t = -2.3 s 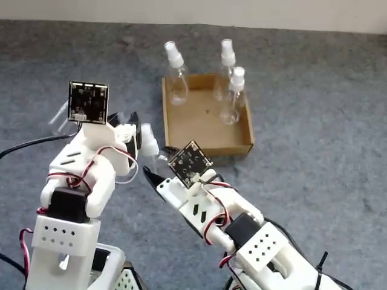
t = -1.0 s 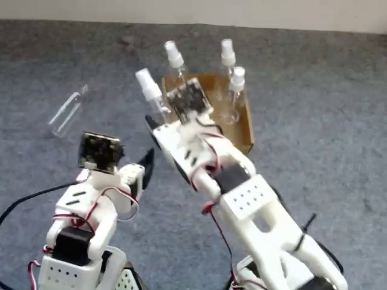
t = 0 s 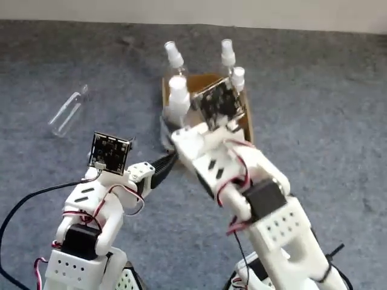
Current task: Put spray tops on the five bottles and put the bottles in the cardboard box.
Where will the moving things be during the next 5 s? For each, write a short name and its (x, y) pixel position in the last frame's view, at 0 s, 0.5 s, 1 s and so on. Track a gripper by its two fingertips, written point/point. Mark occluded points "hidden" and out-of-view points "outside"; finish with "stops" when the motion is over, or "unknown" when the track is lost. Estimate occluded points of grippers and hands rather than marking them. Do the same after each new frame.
clear bottle with white spray top: (175, 115) (179, 101) (183, 87) (183, 88) (182, 91) stops
left gripper: (134, 138)/(178, 152) (115, 134)/(148, 141) (97, 130)/(118, 129) (97, 130)/(118, 129) (97, 130)/(118, 129) (97, 130)/(118, 129) (97, 130)/(118, 129) (97, 130)/(118, 129) (97, 130)/(118, 129) (82, 133)/(104, 132) (66, 123)/(93, 125)
right gripper: (162, 117)/(191, 103) (166, 101)/(192, 92) (171, 85)/(192, 81) (171, 86)/(192, 82) (170, 89)/(193, 85) (170, 89)/(195, 85) (169, 88)/(197, 85) (171, 93)/(201, 90) (184, 124)/(212, 116) (222, 169)/(246, 159) (243, 205)/(263, 195)

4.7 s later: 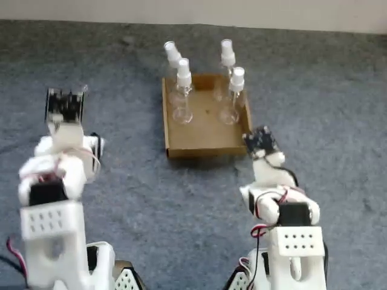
clear plastic bottle: (68, 112) (68, 112) hidden (68, 112) (68, 112) (68, 112) (68, 112) (70, 113) (76, 114) (124, 127) (218, 172)
white spray top with tube: (90, 166) (90, 166) (89, 168) (104, 174) (118, 177) stops
left gripper: (71, 135)/(95, 134) (63, 115)/(91, 119) (72, 141)/(103, 146) (98, 155)/(119, 160) (108, 145)/(132, 151) (70, 118)/(98, 124) (46, 105)/(80, 112) (52, 117)/(85, 126) (66, 128)/(88, 138) (110, 148)/(130, 161) (200, 180)/(209, 198)
right gripper: (245, 191)/(266, 181) (242, 214)/(261, 204) (242, 213)/(261, 203) (242, 213)/(261, 202) (242, 213)/(261, 202) (242, 213)/(261, 202) (242, 213)/(261, 202) (242, 213)/(261, 202) (243, 213)/(263, 203) (262, 213)/(282, 203) (328, 206)/(349, 199)

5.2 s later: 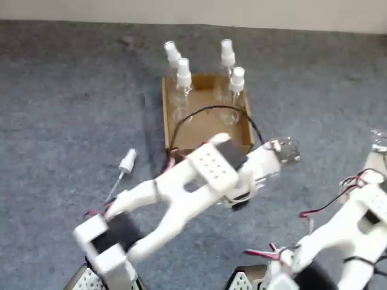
clear plastic bottle: (250, 187) (249, 190) (248, 191) (248, 191) (247, 191) hidden hidden (337, 181) (337, 181) (336, 180) (334, 176)
white spray top with tube: (120, 177) (120, 177) (120, 177) (120, 177) (120, 177) (120, 177) (119, 177) (118, 176) (115, 171) (112, 167) (128, 179)
left gripper: (230, 190)/(236, 210) (242, 185)/(255, 207) (194, 175)/(214, 193) (124, 163)/(152, 174) (67, 154)/(100, 159) (85, 160)/(114, 166) (101, 162)/(125, 170) (114, 161)/(132, 168) (116, 155)/(131, 161) (114, 150)/(129, 154) (129, 160)/(144, 165)
right gripper: (349, 204)/(372, 198) (350, 200)/(374, 195) (321, 193)/(346, 189) (281, 185)/(307, 181) (251, 179)/(279, 174) (292, 181)/(319, 173) (319, 186)/(345, 173) (317, 197)/(342, 175) (318, 199)/(342, 176) (318, 198)/(341, 175) (317, 191)/(338, 171)

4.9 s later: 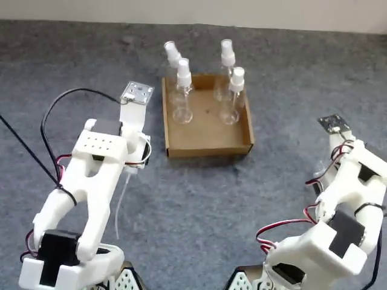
clear plastic bottle: (334, 178) (333, 169) (332, 168) (332, 168) (330, 167) hidden (174, 190) (171, 188) (171, 188) (175, 188) (175, 188)
white spray top with tube: (128, 179) (128, 181) (128, 181) (128, 181) (128, 181) (116, 133) (85, 123) (100, 131) (117, 138) (109, 133) (115, 136)
left gripper: (129, 160)/(145, 164) (128, 161)/(144, 166) (128, 161)/(144, 166) (128, 161)/(144, 166) (128, 161)/(144, 166) (110, 111)/(130, 111) (63, 107)/(93, 106) (80, 115)/(105, 109) (101, 123)/(123, 118) (87, 117)/(112, 112) (98, 120)/(121, 117)
right gripper: (316, 193)/(339, 173) (316, 183)/(336, 163) (311, 183)/(335, 161) (307, 188)/(334, 163) (308, 178)/(330, 158) (238, 167)/(258, 153) (157, 194)/(175, 176) (149, 191)/(169, 173) (149, 191)/(169, 173) (156, 192)/(175, 174) (156, 192)/(175, 174)

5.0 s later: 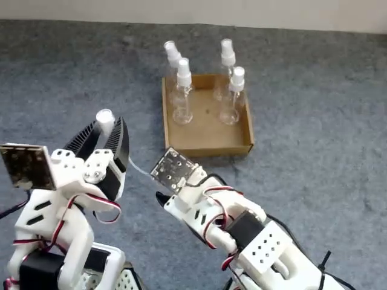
clear plastic bottle: (175, 188) (173, 190) (169, 176) (172, 167) (183, 161) (198, 147) (195, 124) (172, 149) (173, 153) (214, 108) (212, 121)
white spray top with tube: (115, 136) (121, 141) (137, 145) (148, 147) (157, 137) (183, 120) (191, 86) (158, 117) (166, 127) (216, 80) (212, 97)
left gripper: (98, 120)/(121, 117) (104, 123)/(126, 120) (119, 130)/(140, 127) (130, 134)/(150, 132) (131, 135)/(152, 133) (132, 139)/(156, 138) (134, 140)/(167, 145) (149, 154)/(183, 178) (151, 136)/(184, 163) (146, 135)/(187, 152) (148, 134)/(187, 152)
right gripper: (156, 192)/(175, 174) (153, 196)/(172, 177) (144, 178)/(160, 154) (147, 167)/(161, 142) (154, 155)/(172, 137) (175, 133)/(199, 120) (180, 98)/(209, 93) (150, 134)/(178, 125) (151, 137)/(180, 123) (202, 91)/(228, 88) (199, 101)/(225, 99)

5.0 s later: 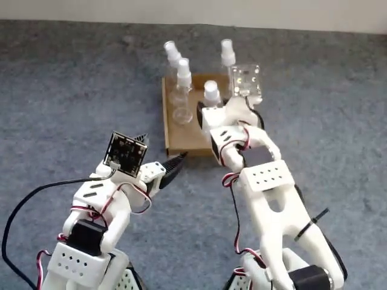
clear plastic bottle: (212, 121) (210, 126) (211, 128) (212, 129) (214, 131) (216, 134) stops
white spray top with tube: (212, 97) (209, 101) (210, 105) (211, 106) (215, 109) (218, 113) (219, 116) stops
left gripper: (148, 134)/(187, 152) (148, 134)/(187, 152) (148, 134)/(187, 152) (148, 134)/(187, 152) (148, 134)/(187, 152) (149, 134)/(187, 152) (149, 134)/(187, 152) (141, 134)/(182, 148) stops
right gripper: (199, 101)/(225, 99) (198, 110)/(223, 107) (198, 112)/(224, 109) (199, 114)/(224, 110) (201, 115)/(226, 112) (204, 119)/(229, 116) (205, 120)/(231, 117) stops

